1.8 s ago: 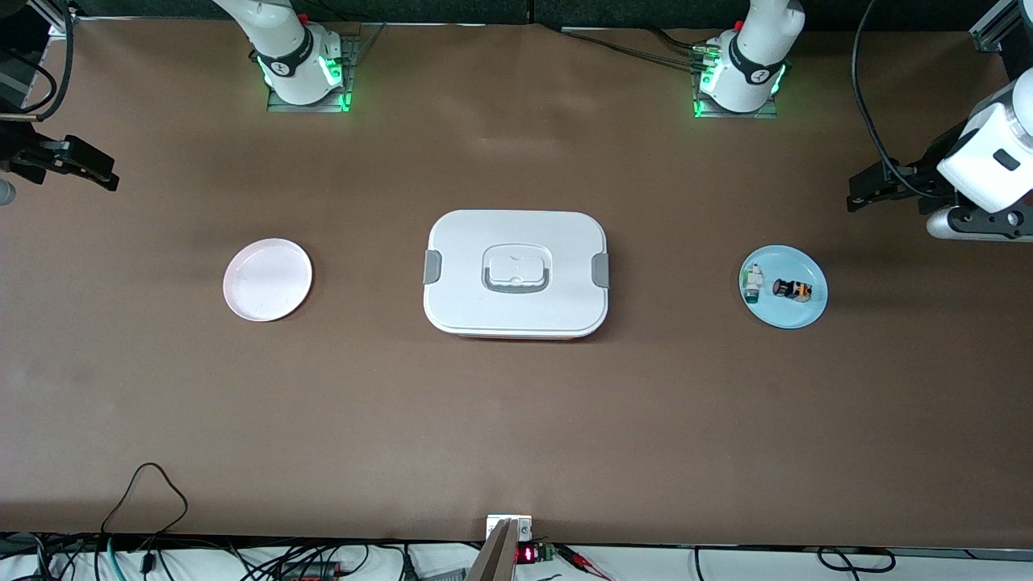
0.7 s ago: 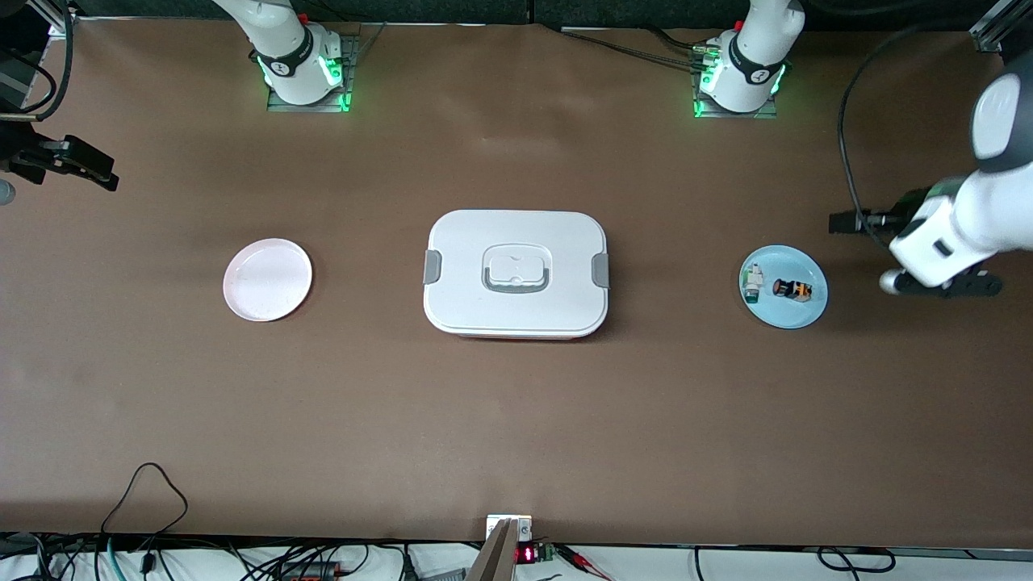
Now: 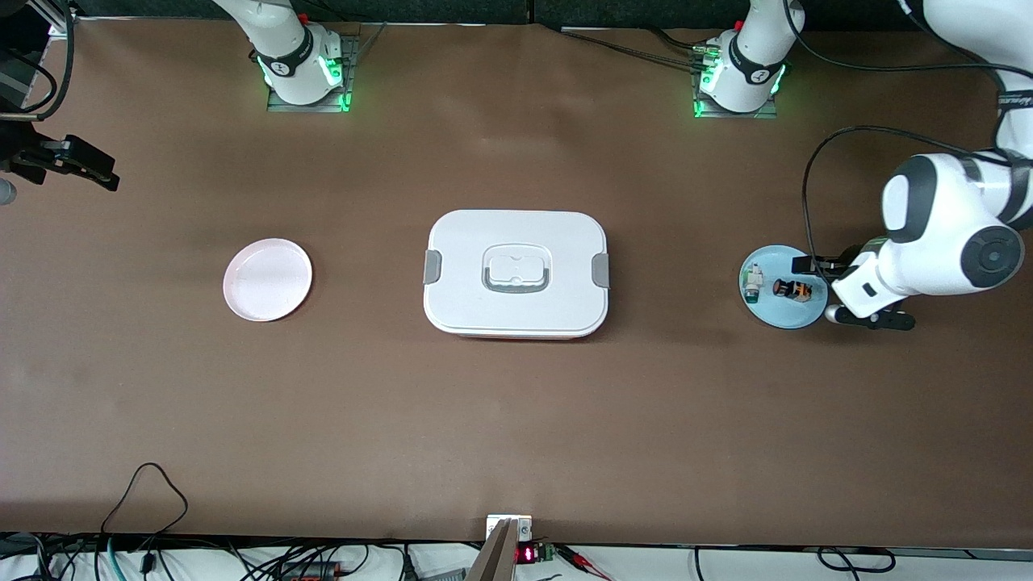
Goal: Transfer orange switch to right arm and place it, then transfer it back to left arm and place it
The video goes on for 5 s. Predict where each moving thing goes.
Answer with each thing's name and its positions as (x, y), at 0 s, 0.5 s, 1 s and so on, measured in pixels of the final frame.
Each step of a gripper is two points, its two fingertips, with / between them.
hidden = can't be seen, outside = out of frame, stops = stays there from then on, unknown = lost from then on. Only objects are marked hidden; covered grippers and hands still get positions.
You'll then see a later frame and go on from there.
orange switch: (793, 290) (793, 290) (793, 290) (793, 290) (792, 288) (785, 249) (697, 156) (592, 69) (516, 88) (499, 102) (501, 104)
robot's left gripper: (795, 269)/(841, 274) (789, 280)/(832, 289) (776, 285)/(817, 294) (771, 285)/(810, 293) (775, 284)/(804, 289) (760, 245)/(791, 249) (683, 167)/(716, 159) (564, 77)/(599, 50) (476, 108)/(500, 65) (473, 129)/(495, 83) (475, 133)/(497, 86)
robot's right gripper: (45, 178)/(113, 185) (46, 178)/(113, 185) (46, 178)/(113, 185) (45, 178)/(112, 185) (45, 179)/(112, 186) (47, 181)/(113, 188) (51, 191)/(117, 197) (93, 187)/(150, 188) (180, 196)/(215, 187) (283, 198)/(292, 175) (372, 190)/(365, 158)

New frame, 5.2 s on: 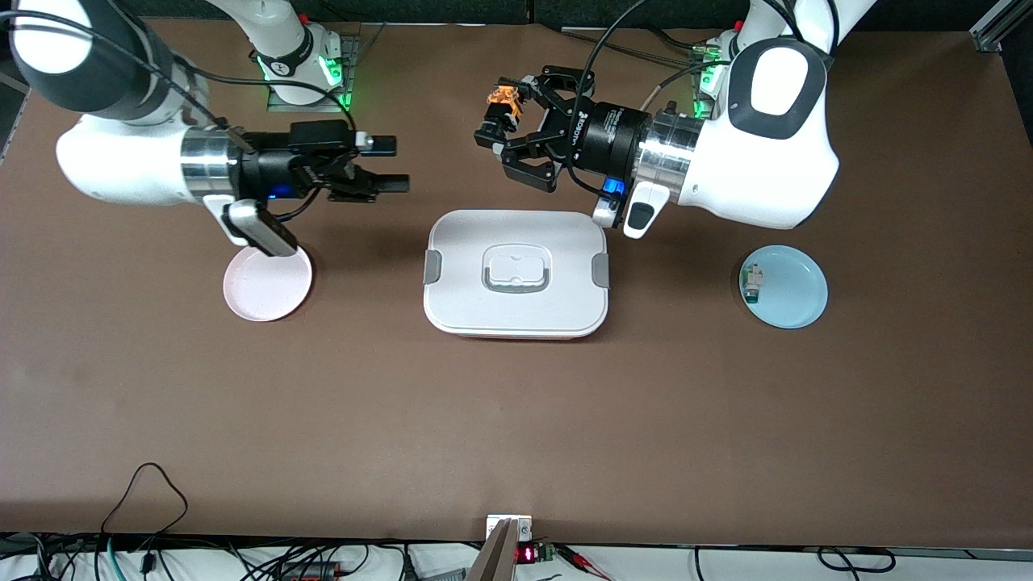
orange switch: (502, 106) (502, 107) (504, 108) (504, 108) (504, 108) (504, 110) (502, 113) (482, 135) (462, 156) (424, 180) (341, 214)
robot's left gripper: (476, 134)/(498, 87) (478, 135)/(499, 88) (479, 136)/(500, 89) (479, 136)/(500, 89) (479, 136)/(500, 89) (479, 137)/(500, 90) (481, 145)/(508, 85) (481, 146)/(509, 84) (483, 153)/(510, 90) (506, 132)/(546, 97) (568, 132)/(622, 140)
robot's right gripper: (408, 182)/(397, 148) (468, 165)/(458, 130) (485, 156)/(475, 121) (505, 150)/(497, 114) (511, 146)/(508, 122) (513, 143)/(511, 126) (512, 146)/(510, 129) (508, 151)/(506, 134) (479, 173)/(479, 156) (436, 200)/(441, 184) (343, 233)/(355, 217)

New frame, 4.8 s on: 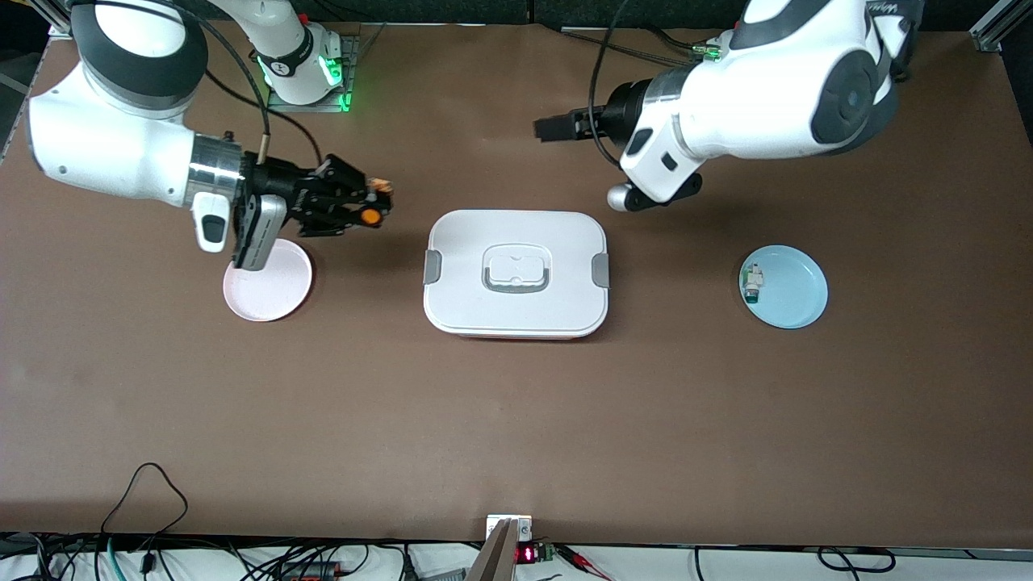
orange switch: (374, 200) (290, 236) hidden hidden hidden hidden hidden hidden (265, 276) stops
robot's left gripper: (538, 128)/(589, 120) (604, 144)/(659, 160) (686, 158)/(747, 170) (822, 183)/(889, 194) (839, 197)/(907, 207) (835, 214)/(898, 215) (836, 202)/(900, 204) (827, 199)/(891, 202) stops
robot's right gripper: (379, 222)/(389, 206) (287, 249)/(300, 232) (243, 267)/(251, 248) (247, 292)/(250, 274) (269, 286)/(271, 269) (263, 290)/(265, 273) (267, 291)/(271, 271) (246, 299)/(260, 259) (213, 304)/(243, 263) (208, 273)/(259, 253) (185, 239)/(240, 238)

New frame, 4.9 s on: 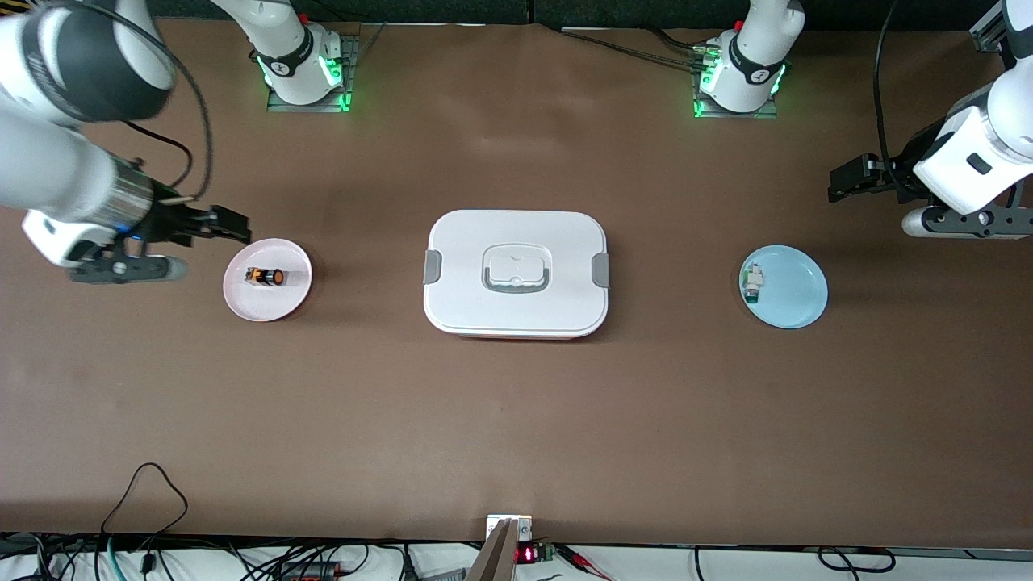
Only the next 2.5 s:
robot's right gripper: (193, 241)/(247, 239) (87, 237)/(154, 242) (43, 225)/(104, 236) (35, 220)/(96, 229) (48, 213)/(109, 219) (39, 207)/(103, 213)

